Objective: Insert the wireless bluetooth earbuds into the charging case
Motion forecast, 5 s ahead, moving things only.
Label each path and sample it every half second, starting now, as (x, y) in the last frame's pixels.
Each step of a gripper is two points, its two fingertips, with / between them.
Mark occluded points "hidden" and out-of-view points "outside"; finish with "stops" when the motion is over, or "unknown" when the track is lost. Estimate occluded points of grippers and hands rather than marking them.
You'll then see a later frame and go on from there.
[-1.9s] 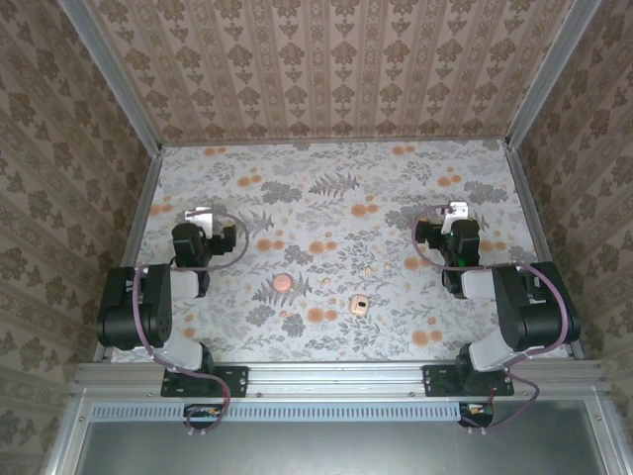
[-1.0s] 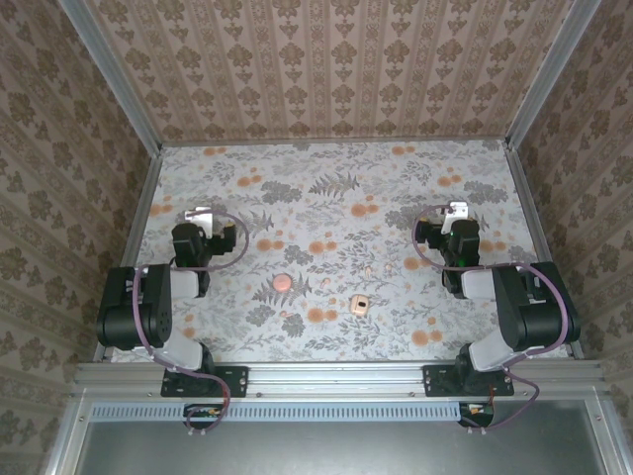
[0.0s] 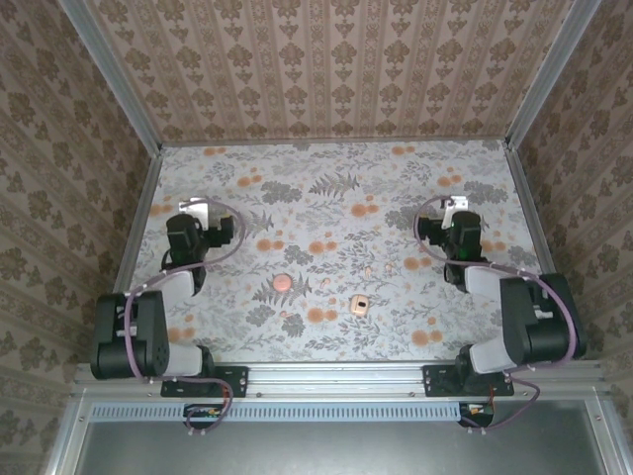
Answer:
beige earbud charging case: (360, 305) hidden hidden (360, 305) (360, 305) hidden hidden hidden (356, 224) (353, 220) (348, 219)
robot's left gripper: (189, 217)/(224, 217) (211, 223)/(241, 219) (246, 249)/(273, 252) (244, 254)/(271, 257) (243, 255)/(270, 258) (246, 245)/(272, 252) (290, 230)/(311, 252) (331, 210)/(347, 234) (351, 221)/(362, 237) (354, 216)/(362, 226) (352, 214)/(355, 218)
robot's right gripper: (423, 216)/(457, 216) (386, 221)/(419, 216) (357, 308)/(376, 283) (355, 314)/(368, 288) (356, 314)/(365, 295) (348, 304)/(360, 292) (348, 243)/(364, 244) (358, 216)/(372, 223) (355, 215)/(368, 224) (351, 212)/(363, 221) (346, 210)/(363, 219)

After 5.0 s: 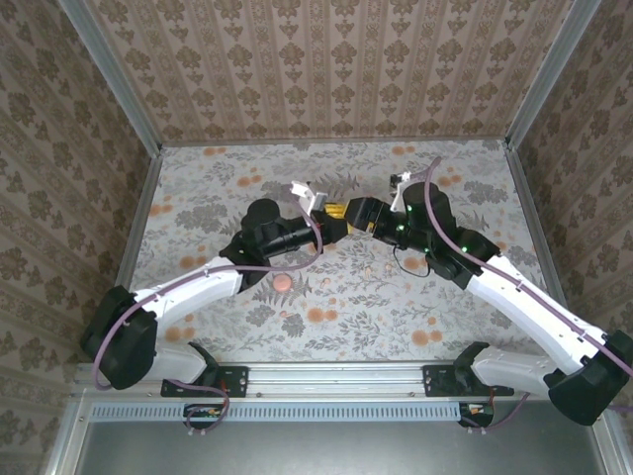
beige earbud charging case: (348, 219) (345, 203) (341, 198) (338, 195) (338, 198) (340, 209) (344, 218) (345, 219) (343, 222) (336, 229) (332, 235)
robot's left gripper: (352, 213)/(354, 217) (339, 202)/(340, 205) (336, 200)/(338, 203) (334, 196)/(335, 198) (335, 195)/(335, 198) (320, 200)/(323, 212) (336, 217)/(336, 230) (342, 225)/(342, 233) (340, 228)/(341, 233) (334, 236)/(335, 241) (328, 241)/(329, 247)
robot's right gripper: (346, 209)/(363, 217) (348, 189)/(355, 189) (345, 191)/(351, 191) (344, 194)/(347, 194) (343, 195)/(344, 194) (347, 209)/(348, 207) (351, 223)/(352, 219) (351, 223)/(352, 220) (349, 224)/(352, 218) (344, 221)/(351, 216) (348, 219)/(358, 215)

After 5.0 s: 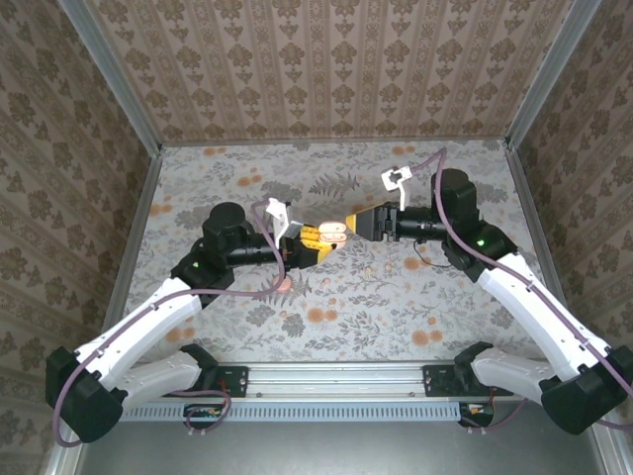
beige earbud charging case: (332, 235) (321, 243) (316, 257) (317, 258) (317, 260) (319, 262) (319, 263) (319, 264) (319, 265) (320, 262) (325, 252)
robot's left gripper: (328, 241)/(329, 246) (318, 250)/(320, 255) (312, 263)/(314, 269) (312, 262)/(314, 268) (312, 264)/(314, 270) (315, 267)/(316, 273) (314, 267)/(316, 273) (314, 268)/(316, 274) (314, 269)/(315, 275) (312, 268)/(314, 274) (311, 260)/(314, 266)
robot's right gripper: (347, 220)/(357, 216) (364, 225)/(380, 228) (358, 257)/(374, 261) (359, 266)/(375, 269) (361, 269)/(375, 272) (362, 271)/(374, 273) (363, 269)/(372, 271) (362, 269)/(373, 271) (363, 271)/(372, 273) (365, 268)/(371, 269) (368, 249)/(373, 251)

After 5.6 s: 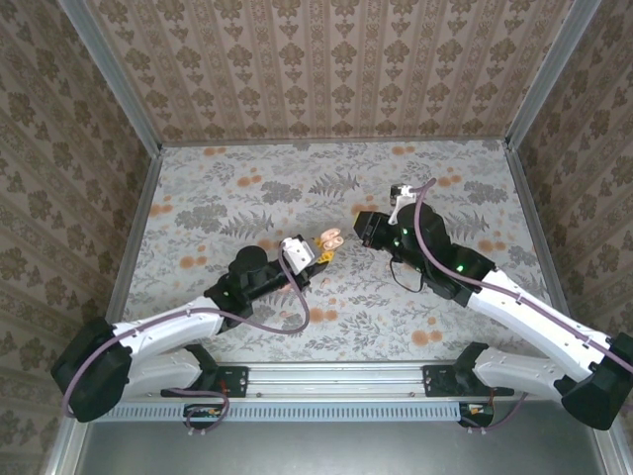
beige earbud charging case: (331, 239) (332, 228) (334, 221) (334, 221) (334, 220) (334, 220) (334, 222) (335, 222) (334, 218) (331, 219) (327, 220)
robot's left gripper: (328, 246)/(331, 251) (332, 233)/(336, 238) (333, 229)/(337, 233) (334, 229)/(338, 234) (334, 229)/(338, 233) (334, 228)/(338, 232) (334, 231)/(338, 235) (334, 231)/(338, 235) (334, 227)/(338, 231) (332, 227)/(335, 231) (327, 229)/(331, 232)
robot's right gripper: (357, 217)/(361, 218) (344, 218)/(348, 219) (336, 220)/(339, 220) (333, 223)/(336, 223) (336, 220)/(340, 220) (333, 221)/(337, 220) (331, 227)/(336, 226) (325, 234)/(338, 231) (328, 221)/(348, 219) (339, 218)/(355, 218) (327, 234)/(342, 234)

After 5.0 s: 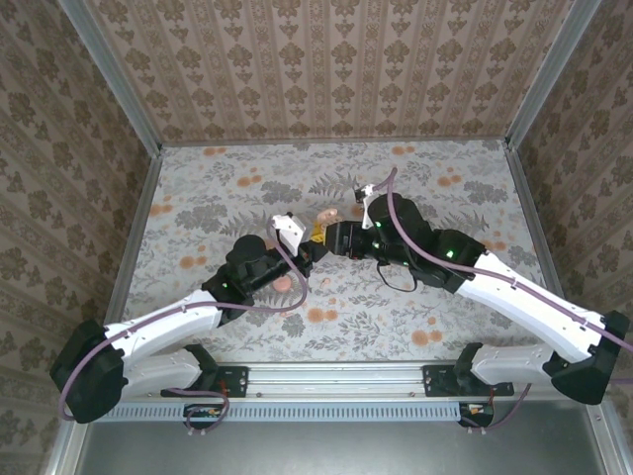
beige earbud charging case: (327, 220) (327, 220) (327, 220) (328, 220) (329, 221) (330, 225) (315, 224) (303, 225) (300, 230) stops
beige earbud: hidden hidden hidden hidden (328, 228) (329, 230) (314, 228) (302, 229) (299, 234) stops
robot's left gripper: (327, 229)/(331, 233) (327, 228)/(331, 232) (327, 229)/(331, 233) (328, 229)/(331, 233) (329, 231)/(332, 235) (329, 233)/(333, 237) (317, 232)/(321, 236) (294, 235)/(298, 239) (294, 238)/(298, 242) stops
robot's right gripper: (327, 234)/(342, 234) (322, 235)/(338, 235) (322, 236)/(336, 236) (324, 235)/(335, 235) (333, 232)/(340, 233) (336, 232)/(340, 233) (352, 230)/(355, 231) (355, 276)/(356, 277) (356, 276)/(369, 276) (347, 270)/(349, 270) (347, 293)/(348, 293)

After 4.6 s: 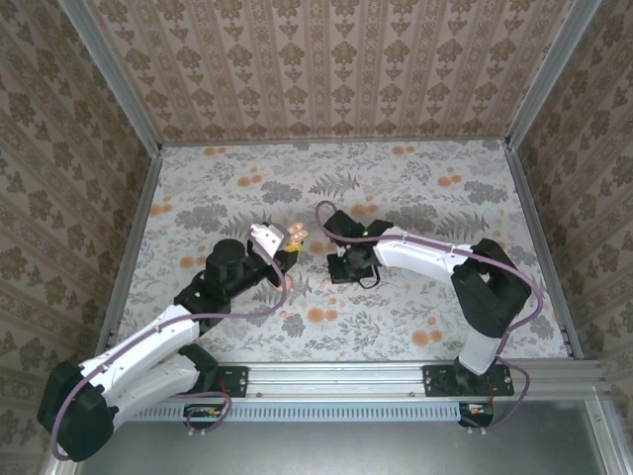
beige earbud charging case: (297, 234) (297, 234) (296, 234) (297, 235) (298, 236) (299, 236) (308, 235) (336, 233) (345, 225) stops
beige earbud: (296, 237) (296, 237) (295, 238) (296, 239) (297, 240) (298, 240) (307, 239) (334, 237) hidden hidden hidden
robot's left gripper: (294, 241)/(298, 245) (293, 241)/(297, 245) (293, 242)/(297, 245) (295, 244)/(299, 247) (295, 244)/(299, 248) (295, 244)/(299, 247) (299, 243)/(303, 246) (333, 240)/(337, 244) (344, 232)/(348, 236) stops
robot's right gripper: (339, 278)/(341, 278) (350, 291)/(351, 291) (367, 256)/(368, 256) (359, 269)/(372, 269) (354, 274)/(366, 274) (356, 275)/(363, 275) (356, 256)/(359, 256) (361, 221)/(363, 222) (350, 221)/(352, 222) stops

